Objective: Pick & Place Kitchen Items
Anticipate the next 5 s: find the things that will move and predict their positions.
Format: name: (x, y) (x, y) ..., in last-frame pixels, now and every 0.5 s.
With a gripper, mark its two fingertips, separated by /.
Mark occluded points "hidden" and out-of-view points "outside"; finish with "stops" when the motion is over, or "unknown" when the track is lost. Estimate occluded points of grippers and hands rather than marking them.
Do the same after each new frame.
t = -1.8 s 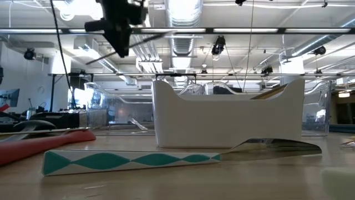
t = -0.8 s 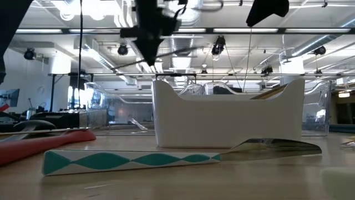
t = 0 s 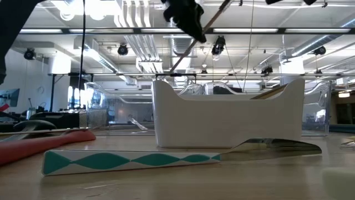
gray spatula with wooden handle: (203, 32) (214, 3) (199, 19) (189, 29) (192, 25) (202, 18) (213, 18) (209, 19) (206, 20) stops
robot's left gripper: (204, 37)/(203, 37) outside (204, 26)/(204, 26) (178, 44)/(177, 45) (180, 41)/(178, 41) (202, 20)/(201, 19) (202, 25)/(201, 25) (199, 27)/(198, 26) (195, 27)/(194, 26) stops
robot's right gripper: (265, 3)/(265, 4) (241, 1)/(241, 2) outside outside outside outside outside outside (210, 2)/(213, 8) (208, 24)/(210, 29) (206, 21)/(208, 29)

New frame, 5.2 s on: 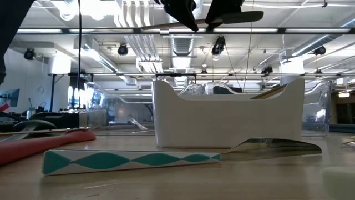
gray spatula with wooden handle: (204, 21) (203, 22) (242, 34) (243, 53) (244, 71) (255, 87) (267, 99) (270, 105) (270, 113) stops
robot's left gripper: (194, 26)/(193, 26) (194, 26)/(193, 26) (180, 31)/(178, 31) (177, 9)/(177, 7) (177, 6)/(177, 4) (177, 7)/(177, 5) (177, 7)/(177, 5) (179, 4)/(180, 3) (168, 14)/(170, 13) (139, 49)/(142, 51) (105, 78)/(108, 81)
robot's right gripper: (207, 26)/(209, 32) (208, 29)/(209, 31) (237, 42)/(238, 43) (242, 55)/(243, 57) (245, 79)/(246, 80) (252, 96)/(253, 97) (256, 104)/(257, 105) (257, 105)/(258, 106) (247, 84)/(249, 88) (293, 79)/(296, 79) (305, 89)/(306, 89)

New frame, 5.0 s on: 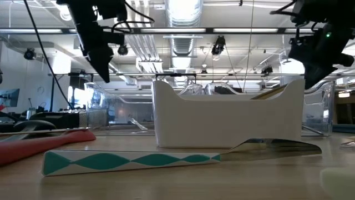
robot's left gripper: (105, 78)/(108, 81) (96, 89)/(99, 94) (105, 92)/(107, 97) (105, 93)/(106, 97) (108, 73)/(111, 79) (104, 42)/(111, 42) (105, 46)/(111, 45) (109, 52)/(114, 52) (112, 47)/(117, 46) stops
robot's right gripper: (305, 89)/(306, 89) (314, 91)/(314, 91) (311, 94)/(312, 94) (298, 98)/(298, 98) (292, 82)/(292, 82) (266, 57)/(266, 57) (246, 36)/(246, 36) (246, 34)/(246, 34) (253, 47)/(253, 47) (250, 68)/(250, 68) (245, 89)/(245, 89)

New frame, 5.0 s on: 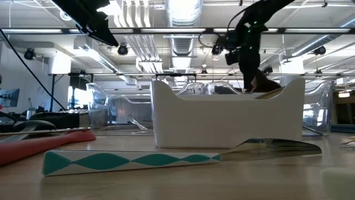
robot's right gripper: (245, 89)/(245, 89) (250, 107)/(250, 107) (251, 115)/(249, 117) (246, 123)/(243, 125) (253, 131)/(249, 131) (252, 131)/(250, 131) (246, 118)/(246, 119) (242, 100)/(242, 100) (246, 116)/(245, 117) (259, 130)/(256, 130) (262, 132)/(261, 133)

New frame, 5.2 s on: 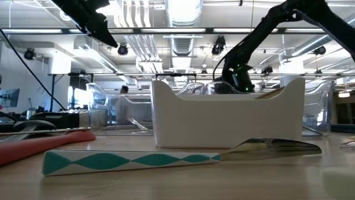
red spoon with metal shaft: hidden hidden (224, 52) (208, 39) (192, 25) (176, 11) (168, 9) (147, 9) (139, 29) (140, 55) (142, 76)
robot's left gripper: (114, 45)/(117, 47) (114, 45)/(118, 46) (122, 40)/(126, 39) (147, 34)/(151, 31) (169, 16)/(171, 10) (182, 10)/(182, 2) (185, 10)/(185, 9) (156, 17)/(156, 16) (121, 40)/(120, 41) (124, 56)/(122, 57) (131, 67)/(129, 68)
robot's right gripper: (259, 129)/(259, 129) (246, 101)/(245, 102) (224, 53)/(223, 54) (199, 12)/(199, 13) outside outside outside (196, 10)/(193, 15) (221, 36)/(222, 37) (222, 38)/(222, 39) (224, 48)/(224, 48)

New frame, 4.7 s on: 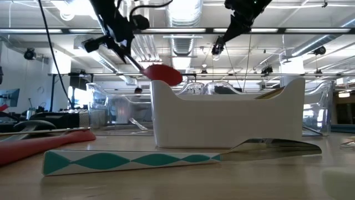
red spoon with metal shaft: (141, 67) (142, 83) (143, 89) (142, 96) (143, 101) (145, 104) (147, 107) stops
robot's left gripper: (129, 60)/(127, 62) (132, 73)/(130, 74) (126, 78)/(124, 79) (125, 84)/(122, 85) (126, 88)/(124, 89) (128, 94)/(126, 94) (134, 88)/(123, 92) (128, 59)/(119, 65) (120, 38)/(118, 43) (140, 37)/(141, 41) (140, 43)/(143, 46)
robot's right gripper: (223, 42)/(223, 42) (223, 52)/(224, 52) (223, 51)/(223, 52) (223, 51)/(223, 52) (223, 52)/(223, 52) (225, 60)/(225, 60) (224, 60)/(224, 60) (224, 59)/(224, 60) (222, 58)/(222, 58) (220, 56)/(220, 56) (208, 59)/(209, 59)

